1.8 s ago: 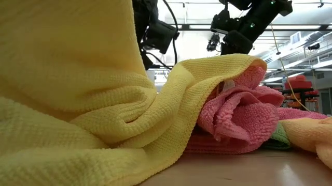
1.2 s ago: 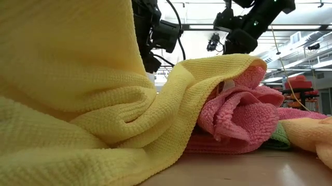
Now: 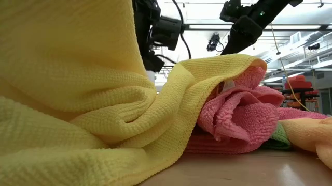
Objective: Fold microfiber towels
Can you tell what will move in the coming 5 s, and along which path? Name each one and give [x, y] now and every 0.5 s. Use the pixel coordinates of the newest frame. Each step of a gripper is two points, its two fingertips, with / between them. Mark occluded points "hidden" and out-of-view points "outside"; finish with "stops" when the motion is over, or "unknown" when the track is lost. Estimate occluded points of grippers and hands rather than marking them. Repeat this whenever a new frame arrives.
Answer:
robot's left gripper: [123, 97]/[125, 98] [126, 81]/[126, 82] [122, 85]/[121, 86] [124, 63]/[125, 63] [120, 99]/[120, 100] [103, 107]/[103, 108] [104, 91]/[104, 91] [106, 93]/[106, 93] [110, 101]/[110, 101] [128, 77]/[128, 76] [135, 72]/[134, 71]
robot's right gripper: [220, 60]/[219, 61] [219, 60]/[219, 61] [219, 60]/[219, 61] [219, 60]/[219, 60] [219, 60]/[219, 60] [218, 59]/[218, 60] [218, 59]/[218, 60] [218, 62]/[218, 63] [220, 68]/[220, 68] [224, 69]/[219, 71] [247, 68]/[233, 73]

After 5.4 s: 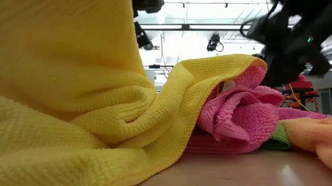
pink microfiber towel: [295, 119] [295, 120] [280, 107] [255, 88] [243, 78] [241, 77] [240, 76] [240, 76] [217, 64] [177, 65] [161, 72]
orange microfiber towel: [312, 136] [313, 138] [310, 133] [308, 128] [308, 127] [308, 128] [308, 129] [309, 131] [307, 123] [313, 139] [313, 139]
robot's left gripper: [133, 65]/[132, 64] [127, 62]/[125, 61] [132, 62]/[131, 61] [187, 41]/[187, 42] [202, 43]/[204, 49] [209, 44]/[211, 54] [212, 46]/[213, 53] [214, 48]/[214, 48] [203, 29]/[203, 29] [179, 24]/[179, 24] [166, 28]/[166, 28]
robot's right gripper: [247, 96]/[239, 93] [252, 127]/[243, 120] [239, 90]/[238, 90] [236, 57]/[235, 58] [231, 50]/[230, 50] [229, 50]/[229, 51] [229, 49]/[229, 50] [232, 51]/[231, 52] [236, 46]/[232, 50] [233, 53]/[229, 55] [225, 91]/[219, 88]

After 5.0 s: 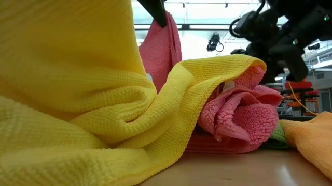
pink microfiber towel: [161, 72] [161, 72] [163, 71] [175, 66] [184, 76] [198, 88] hidden hidden hidden [240, 117] hidden
robot's left gripper: [166, 28]/[166, 28] [166, 28]/[166, 28] [166, 28]/[166, 28] [173, 25]/[172, 25] [181, 39]/[181, 39] [190, 51]/[190, 51] [190, 70]/[190, 70] [182, 75]/[182, 75] [183, 89]/[183, 89] [185, 96]/[185, 95] [178, 99]/[175, 99]
robot's right gripper: [225, 91]/[219, 88] [225, 118]/[218, 107] [222, 115]/[219, 110] [226, 98]/[226, 97] [240, 84]/[240, 84] [242, 73]/[242, 73] [246, 84]/[246, 83] [251, 87]/[251, 86] [261, 100]/[260, 100] [283, 107]/[276, 105] [271, 92]/[259, 88]

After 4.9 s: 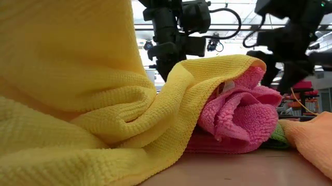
robot's left gripper: [180, 98]/[178, 97] [173, 106]/[168, 109] [160, 117]/[154, 121] [168, 116]/[160, 121] [170, 120]/[154, 125] [162, 116]/[147, 121] [160, 123]/[144, 126] [153, 129]/[152, 129] [155, 116]/[155, 116] [144, 100]/[144, 100] [139, 99]/[139, 99]
robot's right gripper: [276, 96]/[263, 93] [267, 93]/[258, 91] [258, 91]/[251, 89] [254, 87]/[247, 86] [250, 84]/[242, 83] [248, 82]/[240, 81] [246, 81]/[239, 80] [246, 81]/[239, 80] [253, 88]/[245, 88] [252, 88]/[245, 87] [249, 86]/[242, 85]

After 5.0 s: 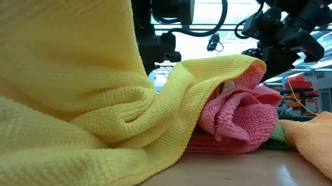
robot's left gripper: [139, 99]/[139, 99] [149, 100]/[149, 100] [155, 99]/[154, 99] [169, 96]/[168, 97] [177, 105]/[177, 105] [188, 107]/[188, 108] [189, 115]/[189, 115] [196, 120]/[195, 120] [208, 103]/[200, 112] [187, 101]/[177, 108] [180, 113]/[162, 125]
robot's right gripper: [249, 86]/[242, 85] [236, 102]/[233, 99] [245, 117]/[244, 114] [250, 122]/[249, 119] stops

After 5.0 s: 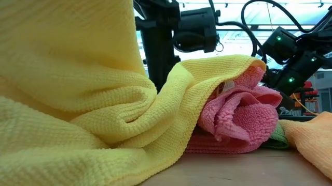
robot's left gripper: [180, 113]/[162, 125] [180, 115]/[170, 124] [173, 125]/[172, 126] [190, 107]/[179, 113] [193, 100]/[187, 105] [197, 121]/[196, 125] [194, 100]/[193, 102] [180, 123]/[178, 125] [186, 114]/[185, 116] [199, 109]/[198, 110] [186, 112]/[186, 112]
robot's right gripper: [249, 121]/[248, 118] [249, 121]/[248, 118] [249, 121]/[248, 118] [251, 122]/[250, 120] [244, 116]/[243, 113] [251, 111]/[249, 109] [251, 107]/[247, 106] [249, 106]/[245, 105] [248, 106]/[244, 105] [243, 103]/[243, 99] [243, 104]/[243, 101]

